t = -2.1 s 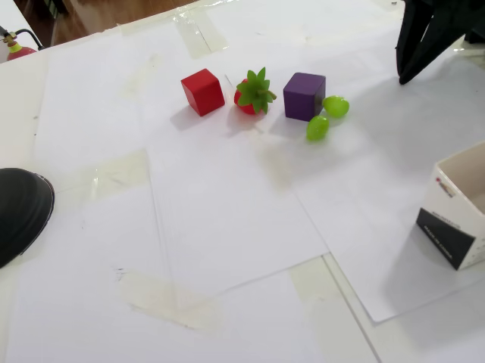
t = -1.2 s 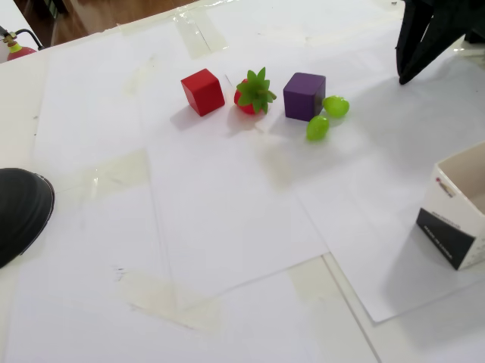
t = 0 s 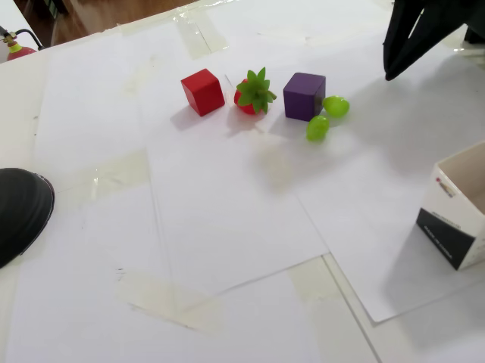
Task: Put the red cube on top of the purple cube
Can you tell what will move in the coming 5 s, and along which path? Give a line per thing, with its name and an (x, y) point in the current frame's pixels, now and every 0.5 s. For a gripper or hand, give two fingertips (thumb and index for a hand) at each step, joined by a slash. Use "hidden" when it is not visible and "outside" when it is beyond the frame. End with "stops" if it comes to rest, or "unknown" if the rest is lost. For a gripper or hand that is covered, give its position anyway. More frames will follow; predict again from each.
black gripper: (386, 71)/(388, 79) (333, 0)/(335, 4) outside outside (212, 29)/(216, 35) (199, 47)/(211, 60) (183, 44)/(213, 72) (184, 53)/(217, 86) (193, 72)/(225, 105) (197, 79)/(227, 110) (200, 82)/(227, 111)

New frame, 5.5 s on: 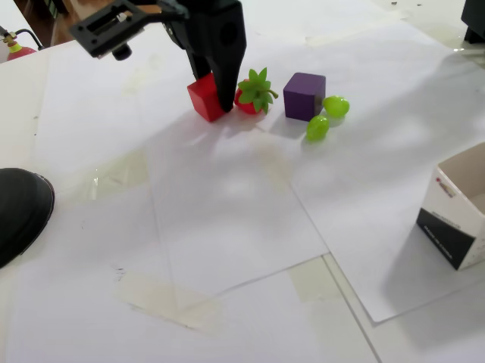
red cube: (210, 98) (213, 77) (217, 33) (266, 3) (318, 22) (308, 51) (304, 61) (305, 63) (305, 67) stops
black gripper: (202, 85)/(227, 111) (205, 64)/(233, 91) (201, 26)/(229, 56) outside (296, 19)/(343, 33) (285, 47)/(330, 64) (281, 54)/(325, 72) (283, 56)/(326, 74) (283, 61)/(325, 78) (282, 63)/(326, 80) (277, 70)/(334, 87)

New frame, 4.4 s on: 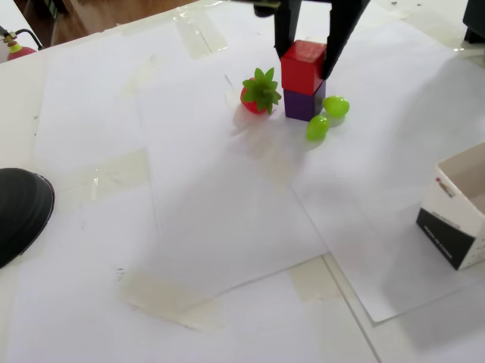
red cube: (304, 67) (307, 67) (307, 67) (307, 67) (307, 67) (307, 67) (307, 67) (307, 67) (307, 67) (311, 68) (294, 83)
purple cube: (305, 96) (307, 98) (307, 98) (307, 98) (307, 98) (307, 98) (307, 98) (307, 98) (307, 98) (311, 98) (291, 117)
black gripper: (283, 61)/(324, 79) (280, 72)/(333, 85) (263, 61)/(338, 91) (273, 46)/(354, 79) outside outside outside (362, 70)/(364, 77) (371, 73)/(373, 81) stops
human hand: outside outside outside outside outside outside outside outside outside (328, 104)/(286, 95) (309, 120)/(264, 109)

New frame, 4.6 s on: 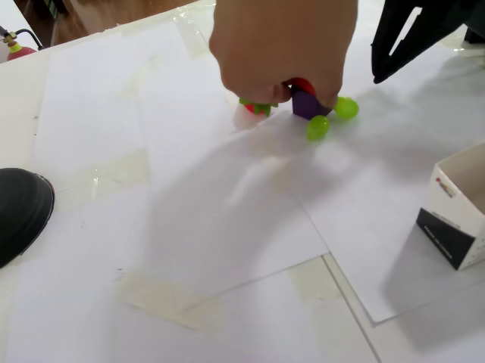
red cube: (311, 69) (290, 86) (268, 104) (267, 134) (278, 165) stops
purple cube: (312, 98) (285, 122) (258, 146) (274, 147) (330, 130) (415, 101) (413, 99) (363, 124) stops
green grape: (318, 128) (318, 128) (318, 128) (327, 125) (350, 125) (391, 136) (399, 134) stops
black gripper: (374, 74)/(376, 82) (373, 73)/(375, 82) (372, 73)/(375, 81) (371, 73)/(374, 81) (371, 73)/(373, 81) (371, 73)/(373, 81) (371, 73)/(373, 81) (363, 69)/(365, 77) (322, 49)/(325, 58) (282, 29)/(286, 38) (270, 71)/(275, 82)
human hand: (328, 104)/(286, 95) (304, 125)/(258, 112) (281, 145)/(230, 130) (277, 174)/(222, 152) (314, 184)/(258, 157) (434, 117)/(387, 99) (443, 119)/(389, 106) (473, 123)/(356, 98) outside outside outside

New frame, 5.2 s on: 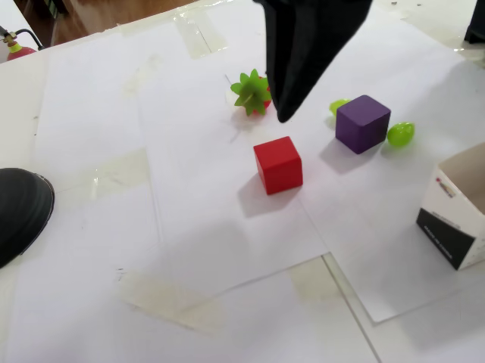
red cube: (278, 165) (278, 165) (278, 165) (280, 169) (287, 160) (297, 140) (325, 101) (353, 75) (360, 85) (361, 91) (364, 94)
black gripper: (277, 109)/(283, 121) (259, 132)/(283, 169) (261, 144)/(286, 188) (263, 153)/(283, 194) (267, 147)/(288, 185) (275, 129)/(302, 164) (299, 94)/(332, 123) (327, 71)/(361, 96) (335, 81)/(367, 107) (336, 84)/(367, 112) (336, 85)/(371, 115)

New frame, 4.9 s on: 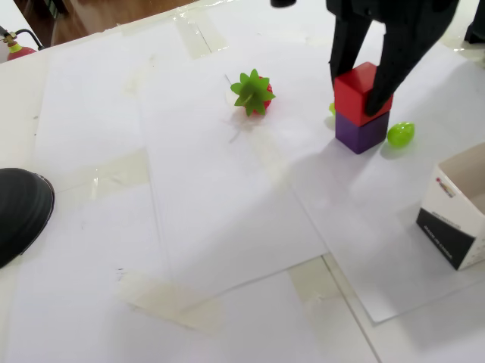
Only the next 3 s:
black gripper: (338, 88)/(370, 115) (329, 72)/(373, 113) (319, 55)/(377, 111) (312, 43)/(380, 109) outside outside (395, 4)/(398, 12)

